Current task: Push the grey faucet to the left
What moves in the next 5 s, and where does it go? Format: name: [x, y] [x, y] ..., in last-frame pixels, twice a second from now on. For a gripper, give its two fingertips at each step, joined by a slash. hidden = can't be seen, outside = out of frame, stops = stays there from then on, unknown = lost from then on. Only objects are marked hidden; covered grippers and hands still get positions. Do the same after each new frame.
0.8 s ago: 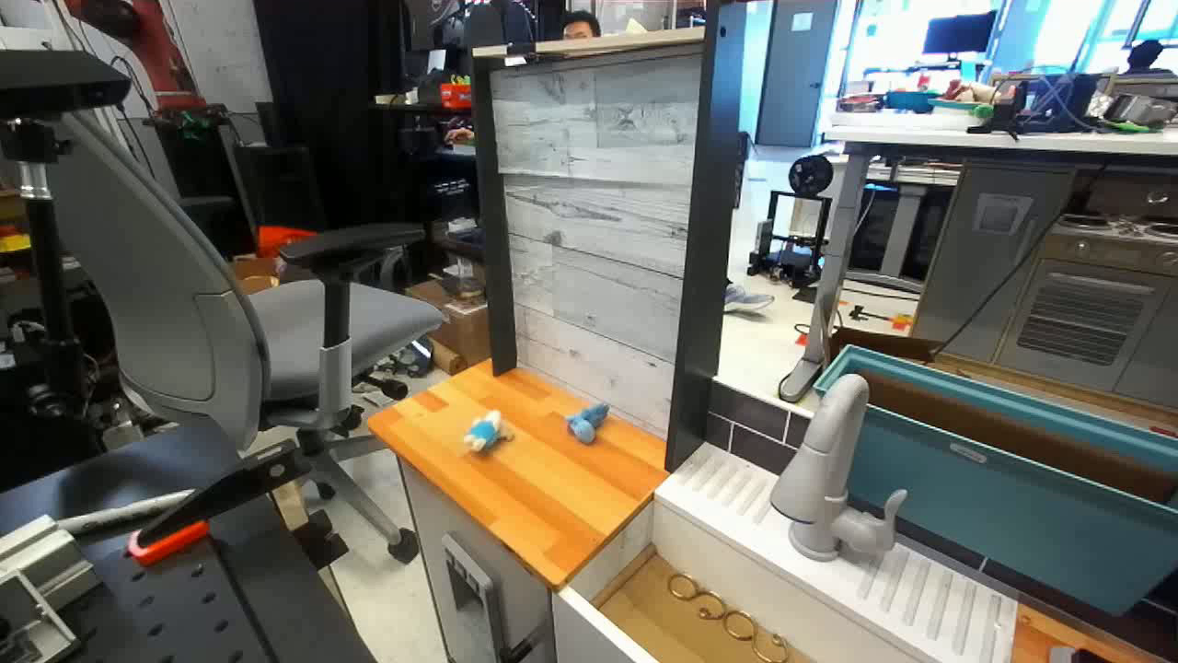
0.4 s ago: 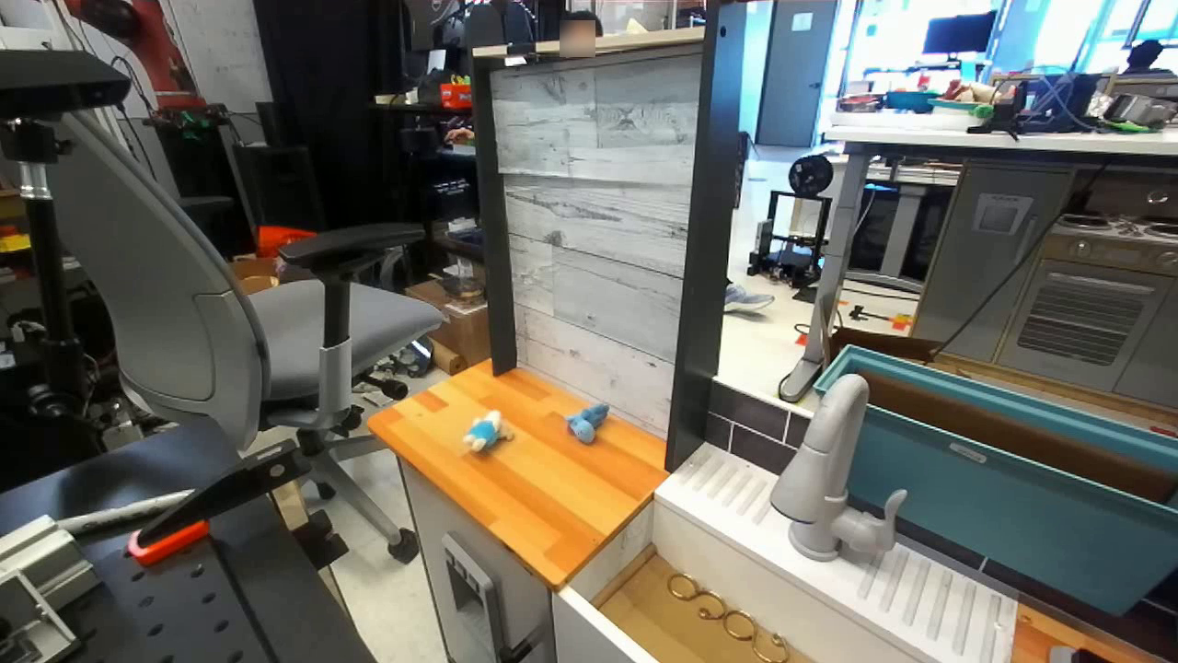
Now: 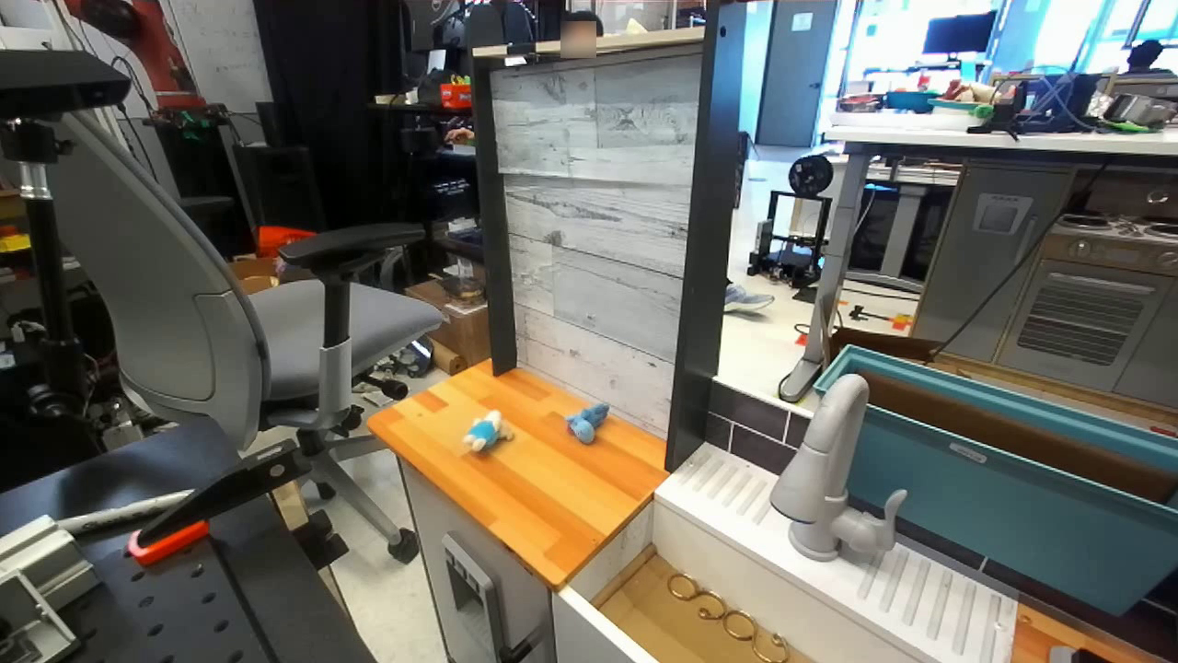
gripper: outside outside [432, 179]/[273, 174] [679, 449]/[505, 401] [804, 525]/[644, 474] [827, 528]/[699, 481] [822, 504]/[710, 463] [828, 520]/[717, 478] [798, 518]/[696, 480] [788, 514]/[685, 483] [696, 469]/[608, 450]

